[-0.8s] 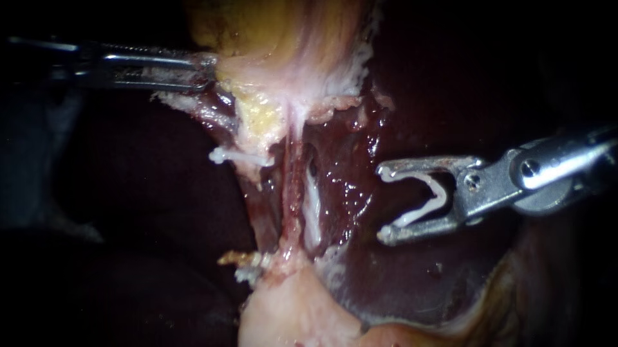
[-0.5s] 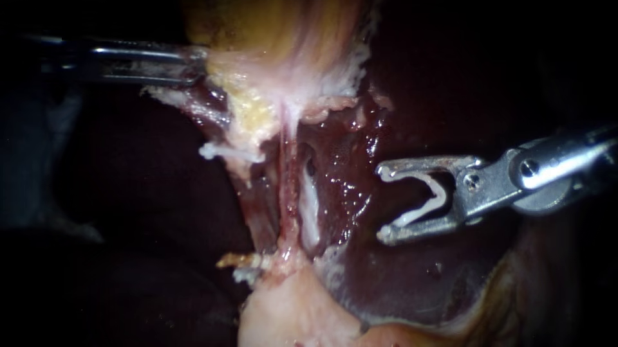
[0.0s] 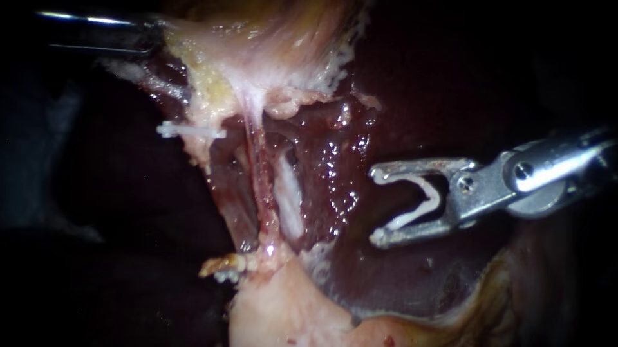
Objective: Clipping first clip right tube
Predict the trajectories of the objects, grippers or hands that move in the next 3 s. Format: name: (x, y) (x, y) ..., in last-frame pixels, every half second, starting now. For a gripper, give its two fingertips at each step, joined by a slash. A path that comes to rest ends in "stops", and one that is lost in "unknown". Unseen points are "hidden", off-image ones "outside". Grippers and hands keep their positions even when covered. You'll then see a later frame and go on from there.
white surgical clip: (410, 203) (347, 225) (310, 229) (279, 230) (261, 238) (253, 253) (246, 272)
left gripper: (166, 29)/(162, 46) (168, 31)/(164, 49) (171, 32)/(167, 50) (172, 33)/(168, 51) (172, 33)/(169, 52) (173, 35)/(169, 54) (174, 38)/(170, 57)
right gripper: (372, 173)/(373, 241) (312, 199)/(309, 261) (280, 204)/(274, 261) (251, 207)/(244, 260) (231, 217)/(224, 269) (220, 237)/(216, 282) (208, 263)/(209, 297)

